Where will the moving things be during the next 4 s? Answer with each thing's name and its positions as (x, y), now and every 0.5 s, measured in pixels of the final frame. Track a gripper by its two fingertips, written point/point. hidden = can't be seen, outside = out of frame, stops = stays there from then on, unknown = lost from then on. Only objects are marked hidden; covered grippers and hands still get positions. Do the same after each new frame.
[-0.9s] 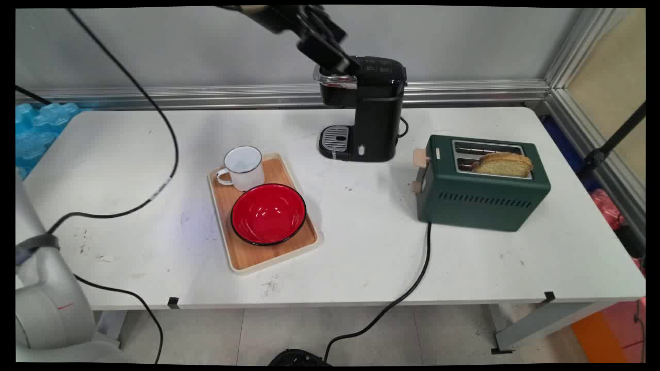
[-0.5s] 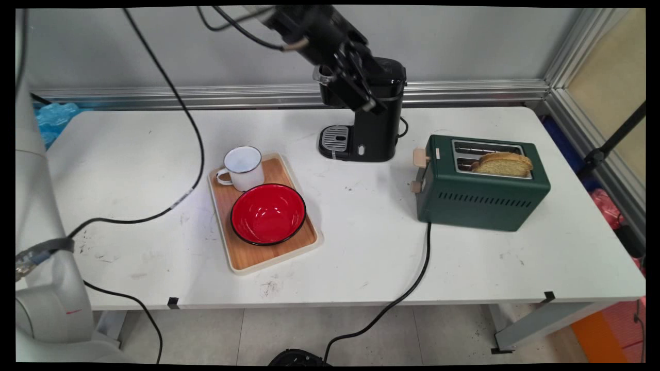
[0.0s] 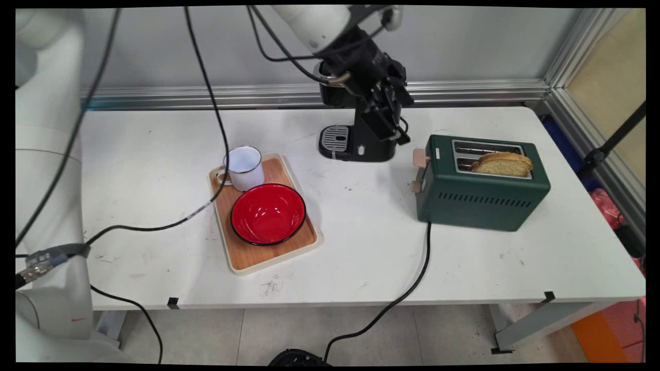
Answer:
beige toaster lever: (420, 158) (420, 158) (420, 159) (418, 166) (417, 172) stops
robot gripper: (402, 144)/(407, 140) (422, 150)/(426, 147) (425, 156)/(429, 153) (422, 163)/(426, 160) (418, 168)/(422, 165) (416, 171)/(420, 168) stops

